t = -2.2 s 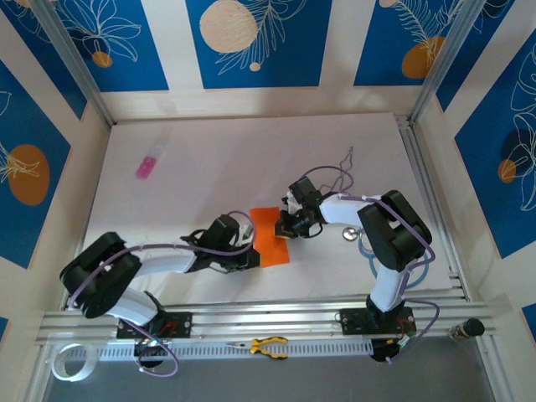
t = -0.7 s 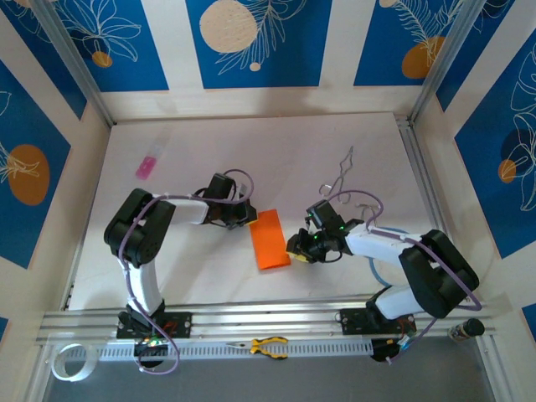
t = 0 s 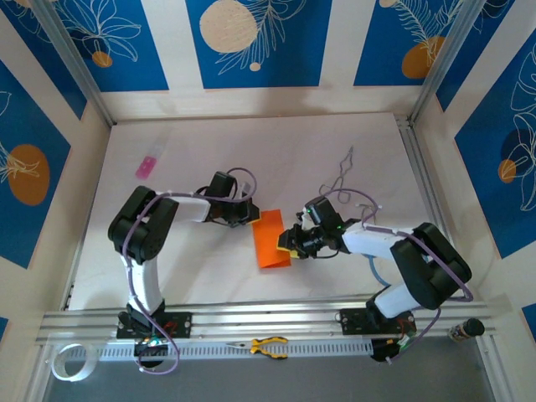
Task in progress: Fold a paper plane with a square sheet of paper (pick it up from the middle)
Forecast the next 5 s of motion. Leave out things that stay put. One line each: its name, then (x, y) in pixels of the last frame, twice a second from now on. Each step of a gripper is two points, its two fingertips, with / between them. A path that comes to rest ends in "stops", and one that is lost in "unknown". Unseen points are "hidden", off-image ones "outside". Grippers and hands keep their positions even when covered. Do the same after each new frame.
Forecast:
orange folded paper: (271, 239) (272, 236) (272, 235) (271, 233) (271, 232) (271, 230) (271, 231) (272, 232) (275, 232) stops
robot's left gripper: (259, 218)/(260, 218) (265, 214)/(265, 214) (259, 211)/(266, 209) (261, 210)/(271, 211) (268, 239)/(278, 249) (277, 240)/(287, 255) (277, 240)/(285, 253) (282, 245)/(283, 246) (280, 242)/(281, 242) (282, 238)/(283, 238) (282, 238)/(282, 238)
robot's right gripper: (279, 246)/(285, 250) (279, 241)/(284, 245) (279, 242)/(281, 244) (279, 234)/(282, 236) (280, 233)/(281, 234) (280, 233)/(281, 233) (280, 233)/(281, 234) (281, 232)/(283, 235) (293, 227)/(300, 232) (289, 249)/(289, 249) (288, 251)/(289, 251)

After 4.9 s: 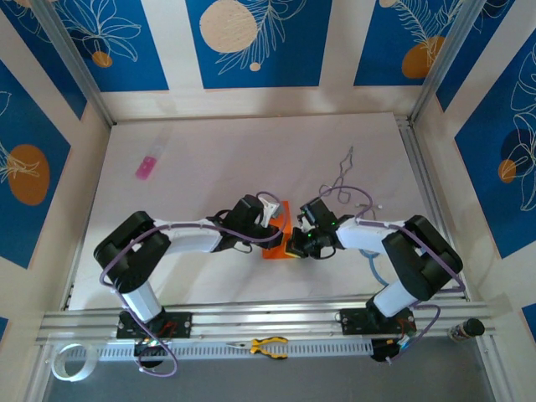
robot's left gripper: (282, 238)/(283, 239) (276, 234)/(276, 234) (273, 234)/(273, 234) (270, 231)/(271, 231) stops
robot's right gripper: (288, 252)/(288, 252) (290, 249)/(290, 249) (289, 248)/(289, 248) (289, 247)/(290, 248) (289, 248)/(290, 248) (289, 248)/(289, 248) (289, 248)/(290, 248) (289, 248)/(290, 248) (289, 243)/(291, 243) (279, 233)/(279, 233) (275, 230)/(275, 230)

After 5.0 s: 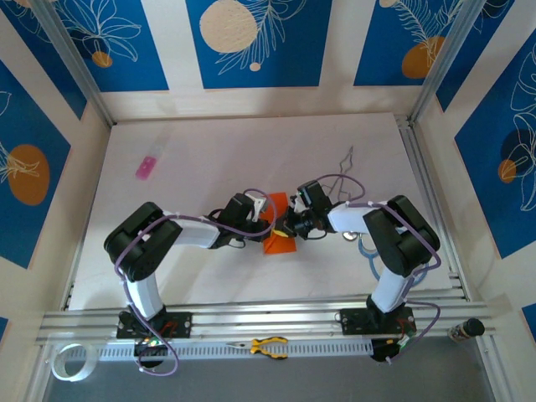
robot's left gripper: (269, 230)/(270, 230) (269, 230)/(270, 230) (269, 231)/(270, 231) (269, 231)/(269, 231) (269, 231)/(269, 231) (269, 231)/(269, 231) (269, 231)/(269, 231) (260, 223)/(266, 224) (274, 239)/(275, 239) (283, 241)/(283, 241) (279, 247)/(280, 247)
robot's right gripper: (275, 230)/(275, 230) (280, 232)/(280, 232) (281, 224)/(282, 225) (284, 222)/(284, 222) (287, 224)/(287, 224) (281, 219)/(281, 219) (280, 230)/(280, 230) stops

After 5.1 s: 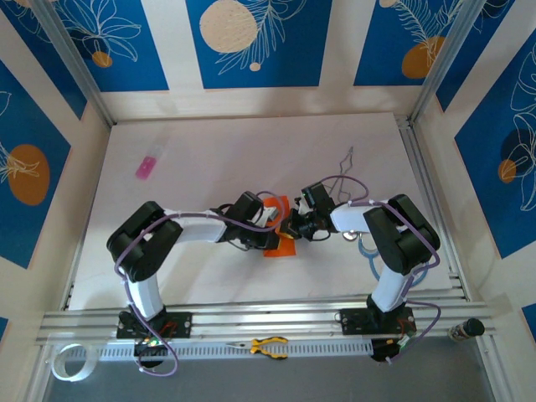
robot's left gripper: (279, 247)/(279, 247) (273, 251)/(274, 251) (266, 259)/(266, 259) (273, 239)/(274, 239) (271, 246)/(272, 246) (271, 246)/(272, 246) (271, 246)/(271, 246) (270, 247)/(270, 247) (280, 234)/(281, 234) (274, 246)/(274, 246) (258, 264)/(259, 264)
robot's right gripper: (281, 232)/(281, 232) (281, 232)/(281, 232) (281, 232)/(282, 232) (281, 232)/(281, 232) (281, 230)/(281, 230) (283, 233)/(283, 233) (287, 213)/(288, 213) (284, 230)/(284, 230) stops

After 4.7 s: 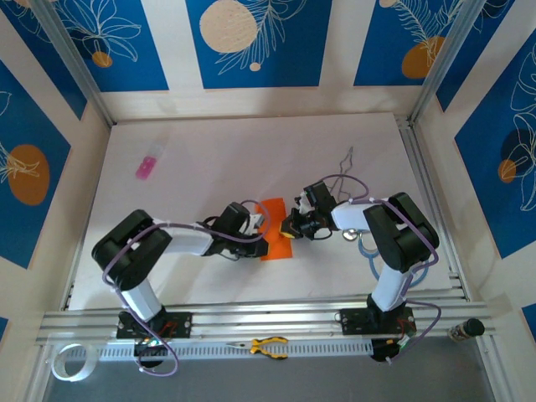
robot's left gripper: (268, 253)/(269, 253) (257, 262)/(257, 262) (270, 240)/(270, 240) (268, 245)/(269, 245) (268, 245)/(269, 245) (265, 248)/(266, 248) (263, 229)/(265, 229) (262, 239)/(262, 239) stops
robot's right gripper: (282, 232)/(282, 232) (282, 232)/(282, 232) (281, 231)/(282, 232) (281, 227)/(281, 227) (281, 230)/(281, 230) (290, 217)/(291, 218) (287, 237)/(292, 240) (281, 249)/(289, 253) (279, 252)/(288, 256) (272, 237)/(281, 242) (274, 231)/(281, 235)

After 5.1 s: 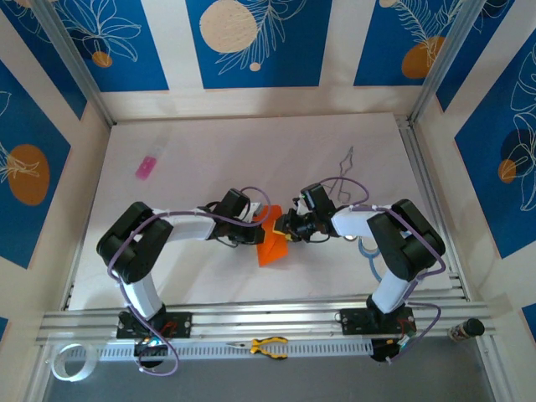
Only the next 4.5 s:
orange folded paper: (270, 235) (267, 235) (274, 227) (282, 219) (289, 211) (266, 225) (257, 231) (257, 231) (258, 233) (260, 234)
robot's left gripper: (263, 240)/(264, 240) (260, 239)/(263, 239) (248, 220)/(254, 220) (219, 213)/(229, 212) (185, 218)/(197, 214) (171, 224)/(184, 219) (196, 229)/(208, 225) (213, 232)/(223, 229) (224, 234)/(234, 231) (233, 235)/(242, 231)
robot's right gripper: (275, 230)/(280, 233) (279, 229)/(279, 229) (286, 221)/(287, 221) (300, 199)/(300, 199) (288, 202)/(289, 202) (237, 229)/(248, 223) (274, 210)/(275, 211) (257, 204)/(257, 205) (261, 209)/(262, 209) (265, 207)/(267, 208)

